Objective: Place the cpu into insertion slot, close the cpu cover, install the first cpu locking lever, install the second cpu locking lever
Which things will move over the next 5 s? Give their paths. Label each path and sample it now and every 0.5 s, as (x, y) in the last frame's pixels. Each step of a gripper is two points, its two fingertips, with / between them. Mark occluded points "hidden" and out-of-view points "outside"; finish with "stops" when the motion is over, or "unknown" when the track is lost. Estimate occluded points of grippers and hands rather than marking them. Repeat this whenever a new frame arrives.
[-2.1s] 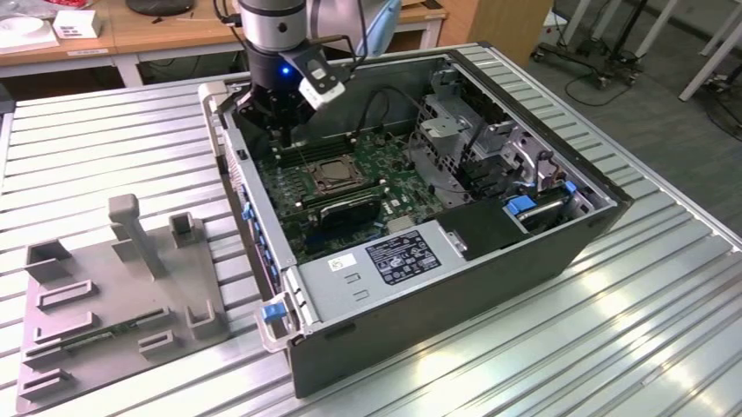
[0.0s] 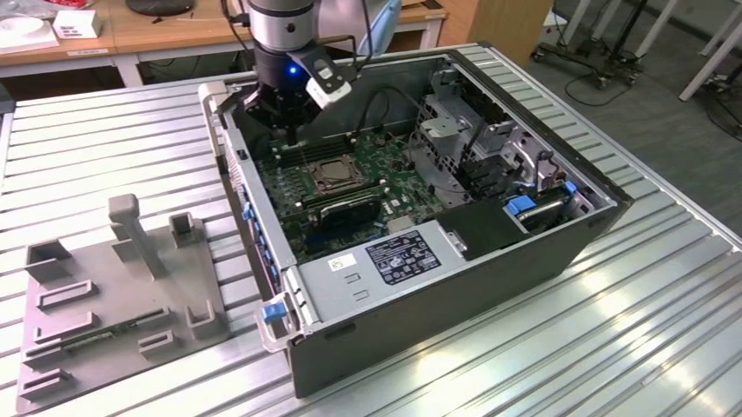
metal CPU locking lever: (301, 149) (304, 148) (307, 147) (319, 149) stops
gripper: (293, 144)/(292, 144) (297, 143)/(297, 143) (302, 142)/(302, 142) (307, 141)/(306, 141) (308, 141)/(307, 141) (308, 140)/(308, 140) (312, 140)/(311, 140) (316, 139)/(315, 139) (319, 140)/(318, 140) stops

